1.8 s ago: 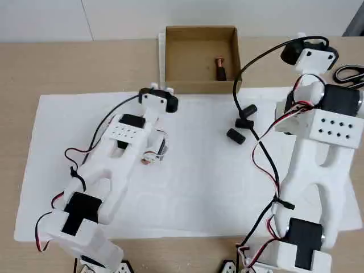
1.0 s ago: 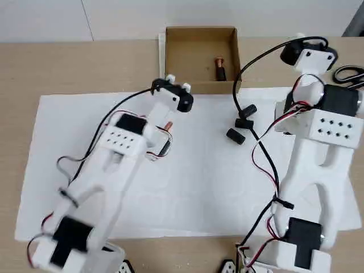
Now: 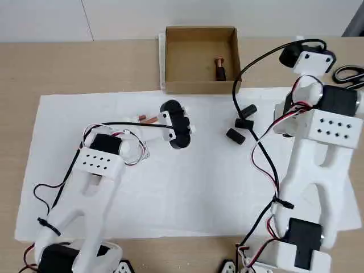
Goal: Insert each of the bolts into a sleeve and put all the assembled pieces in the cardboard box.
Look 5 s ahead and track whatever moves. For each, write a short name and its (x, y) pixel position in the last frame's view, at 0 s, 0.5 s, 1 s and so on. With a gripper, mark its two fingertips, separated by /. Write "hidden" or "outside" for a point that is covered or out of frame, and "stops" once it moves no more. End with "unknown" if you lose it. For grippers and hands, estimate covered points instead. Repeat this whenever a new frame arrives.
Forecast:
left gripper: (142, 144)/(142, 151) (142, 144)/(142, 152) (139, 135)/(147, 150) (133, 133)/(155, 133) (131, 141)/(151, 127) (132, 146)/(150, 131) (133, 150)/(150, 135) (135, 151)/(147, 139) (133, 149)/(147, 136) (130, 145)/(145, 131) (127, 139)/(142, 125)

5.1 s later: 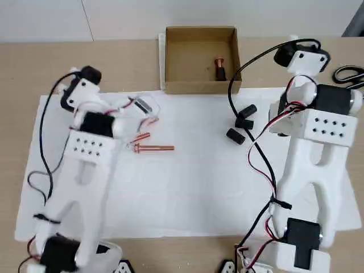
copper bolt: (154, 148) (154, 148) (154, 148) (152, 152) (143, 164) (139, 170) (139, 170) (138, 172) (137, 176) (135, 178) (134, 170)
left gripper: (126, 138)/(141, 123) (132, 144)/(147, 130) (142, 155)/(155, 143) (143, 154)/(151, 147) (136, 162)/(144, 160) (129, 159)/(138, 158) (124, 162)/(134, 161) (118, 173)/(133, 169) (112, 181)/(133, 172) (117, 180)/(130, 172) (123, 167)/(134, 165)

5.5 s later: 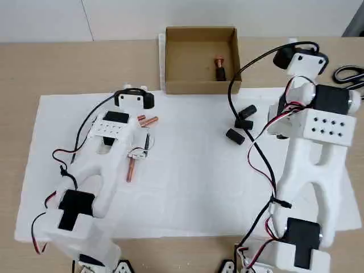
copper bolt: (133, 163) (131, 162) (131, 162) (131, 159) (130, 152) (125, 121) (124, 115) (123, 114) (137, 117) (155, 122) (159, 126)
black sleeve: hidden hidden hidden hidden (271, 114) (269, 138) (239, 145) (218, 148) (202, 154) (186, 159) (179, 164)
left gripper: (129, 155)/(138, 158) (128, 156)/(136, 158) (129, 156)/(136, 158) (129, 153)/(136, 155) (127, 146)/(135, 149) (120, 119)/(131, 120) (119, 113)/(131, 113) (118, 112)/(130, 111) (132, 115)/(144, 115) (150, 120)/(162, 120) (154, 124)/(167, 123)
right gripper: (272, 123)/(284, 126) (272, 123)/(284, 126) (271, 126)/(283, 129) (269, 123)/(281, 126) (265, 118)/(278, 119) (262, 142)/(276, 141) (233, 153)/(246, 148) (211, 154)/(225, 149) (195, 158)/(208, 153) (179, 163)/(192, 158) (172, 169)/(184, 161)

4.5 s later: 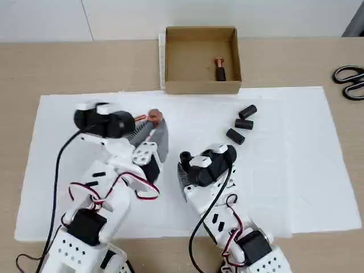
copper bolt: (155, 122) (159, 126) (162, 129) (163, 136) (163, 143) (164, 150) (167, 156) (173, 158) (186, 139) (207, 95) (220, 68)
black sleeve: (186, 159) (179, 164) (176, 167) (176, 167) (175, 167) (175, 167) (173, 167) (175, 164) (188, 146) (209, 103) (222, 78)
left gripper: (150, 120)/(162, 120) (154, 124)/(167, 123) (158, 128)/(170, 127) (158, 134)/(171, 134) (158, 141)/(171, 141) (159, 147)/(172, 148) (160, 153)/(176, 157) (141, 148)/(164, 153) (106, 137)/(132, 137) (90, 140)/(116, 138) (80, 142)/(107, 138)
right gripper: (179, 163)/(192, 158) (172, 169)/(184, 161) (169, 173)/(180, 161) (169, 174)/(180, 161) (169, 174)/(179, 161) (169, 175)/(179, 162) (169, 173)/(179, 161) (169, 168)/(182, 158) (180, 147)/(194, 141) (204, 108)/(216, 103) (216, 83)/(227, 79)

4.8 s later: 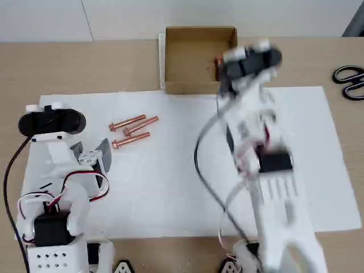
copper bolt: (220, 68) hidden hidden hidden hidden hidden (206, 69) stops
black sleeve: (222, 78) hidden hidden hidden hidden hidden (208, 74) stops
left gripper: (80, 142)/(107, 138) (80, 142)/(107, 139) (80, 142)/(107, 139) (80, 143)/(107, 139) (81, 143)/(107, 140) (81, 144)/(107, 141) (82, 146)/(108, 143) (81, 147)/(108, 143) (82, 147)/(108, 143) (83, 150)/(109, 146) (84, 150)/(109, 147)
right gripper: (218, 85)/(229, 80) (213, 81)/(224, 77) (207, 78)/(219, 75) (202, 74)/(213, 72) (212, 80)/(225, 78) (222, 85)/(237, 84) (234, 105)/(251, 103) (232, 129)/(249, 124) (226, 135)/(243, 129) (226, 140)/(243, 133) (224, 141)/(242, 136)

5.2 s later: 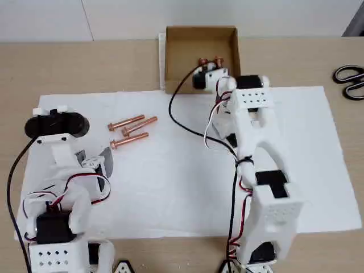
black sleeve: (233, 140) (233, 148) (230, 158) (227, 158) (227, 158) (227, 159) (228, 161) (228, 162) (231, 160) (237, 152) (242, 146)
left gripper: (84, 150)/(109, 147) (84, 150)/(109, 147) (84, 150)/(109, 147) (84, 150)/(109, 147) (84, 150)/(109, 147) (84, 150)/(109, 147) (84, 150)/(109, 147) (84, 150)/(109, 147) (83, 149)/(108, 145) (83, 144)/(107, 141) (82, 140)/(106, 137)
right gripper: (224, 142)/(241, 136) (224, 147)/(241, 144) (221, 156)/(238, 153) (219, 159)/(235, 156) (218, 156)/(234, 153) (219, 155)/(235, 152) (220, 159)/(235, 156) (222, 161)/(234, 158) (225, 160)/(235, 157) (231, 152)/(242, 150) (237, 145)/(247, 144)

